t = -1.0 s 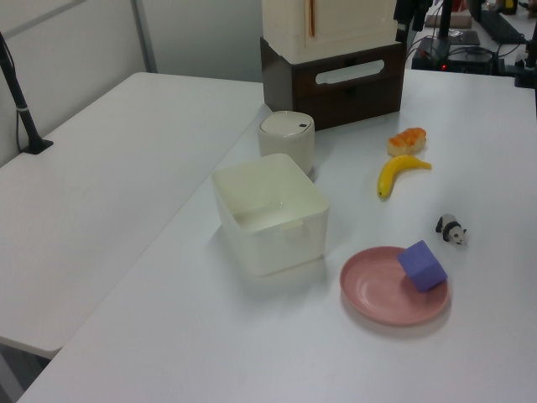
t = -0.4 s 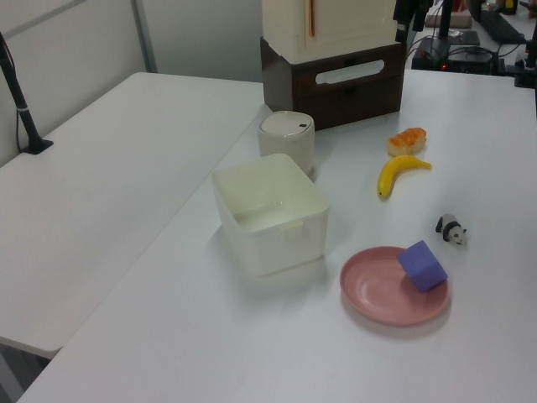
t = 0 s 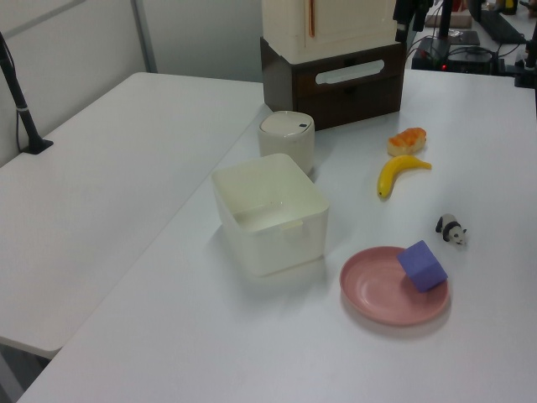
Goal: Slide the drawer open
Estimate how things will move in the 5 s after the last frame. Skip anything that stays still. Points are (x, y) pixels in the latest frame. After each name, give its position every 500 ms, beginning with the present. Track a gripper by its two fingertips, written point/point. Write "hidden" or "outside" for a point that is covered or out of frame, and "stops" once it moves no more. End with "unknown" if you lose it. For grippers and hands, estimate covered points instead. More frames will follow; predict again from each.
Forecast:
gripper: (417, 29)/(401, 39) (417, 29)/(402, 39) (409, 25)/(410, 39) (398, 30)/(402, 49) (382, 45)/(387, 67) (375, 59)/(381, 81) (372, 60)/(376, 84) (375, 67)/(379, 91) (374, 62)/(376, 86) (374, 63)/(377, 87) (368, 70)/(372, 95)

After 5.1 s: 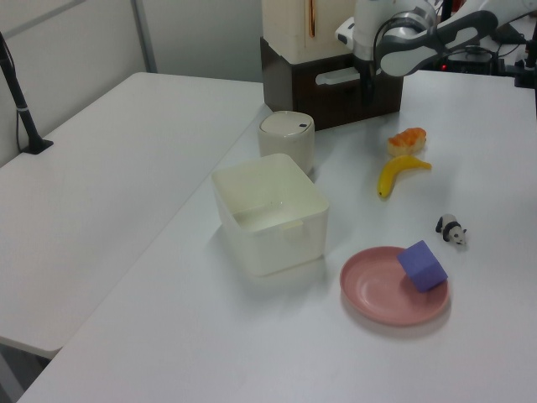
dark brown drawer with white handle: (349, 71) (350, 72) (351, 74) (353, 77) (357, 81) stops
gripper: (363, 77)/(366, 102) (360, 79)/(362, 103) (349, 84)/(347, 110) (348, 88)/(347, 113) (348, 97)/(349, 122) (348, 98)/(348, 124) (351, 75)/(347, 100) (377, 48)/(370, 71) (421, 24)/(412, 39) (420, 26)/(405, 38) (417, 36)/(398, 48)

